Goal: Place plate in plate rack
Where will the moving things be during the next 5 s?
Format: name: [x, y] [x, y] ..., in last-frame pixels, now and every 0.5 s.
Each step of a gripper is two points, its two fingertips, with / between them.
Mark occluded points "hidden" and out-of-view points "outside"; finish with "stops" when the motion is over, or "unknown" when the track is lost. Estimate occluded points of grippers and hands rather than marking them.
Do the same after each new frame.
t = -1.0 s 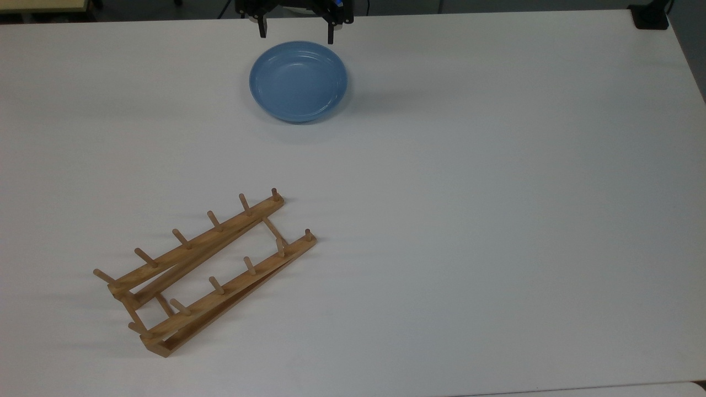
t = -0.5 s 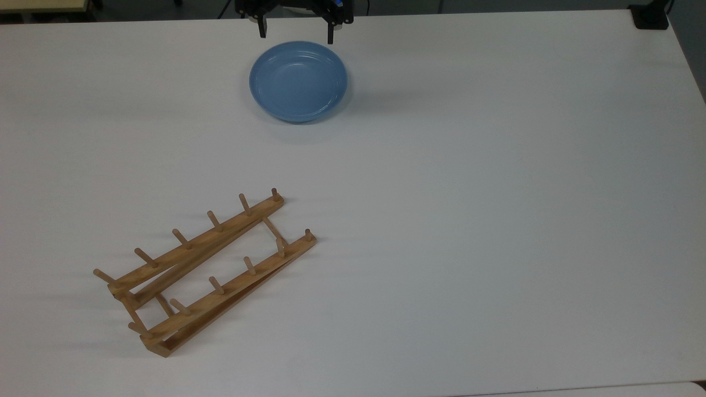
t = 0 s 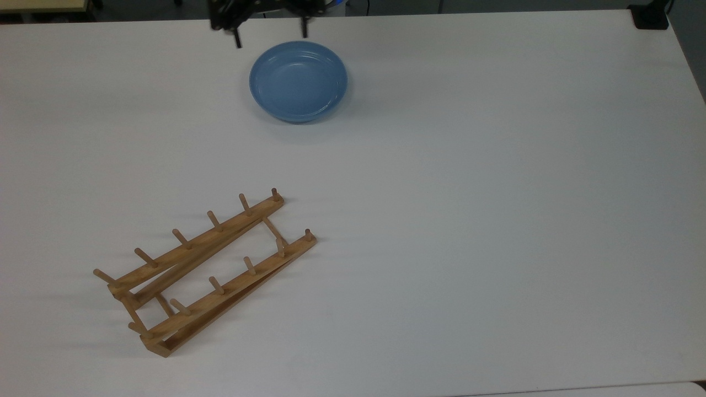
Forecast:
blue plate: [298, 82] [298, 82] [298, 82] [298, 82] [298, 82] [294, 80] [294, 81] [304, 89] [290, 124] [200, 154] [131, 180]
gripper: [241, 44]/[300, 35] [219, 83]/[262, 55] [233, 107]/[263, 82] [251, 113]/[268, 96] [255, 112]/[266, 102] [260, 108]/[261, 107] [256, 110]/[257, 109] [254, 102]/[256, 101] [223, 115]/[226, 115] [118, 115]/[122, 116] [72, 119]/[74, 121]

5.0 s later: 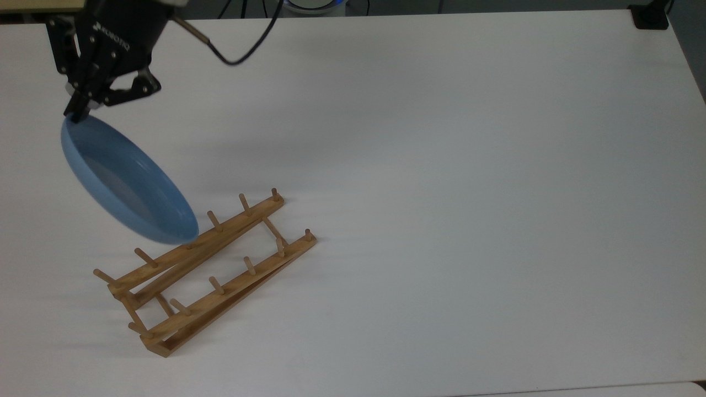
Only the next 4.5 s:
blue plate: [130, 179] [150, 221] [141, 238] [150, 254] [154, 259] [166, 264] stops
gripper: [71, 117]/[74, 119] [93, 165]/[96, 167] [80, 180]/[83, 182] [92, 201]/[95, 203] [88, 204]/[100, 211] [75, 193]/[111, 215] [127, 178]/[164, 203] [240, 126]/[294, 144] [235, 33]/[298, 32] [232, 22]/[294, 21]

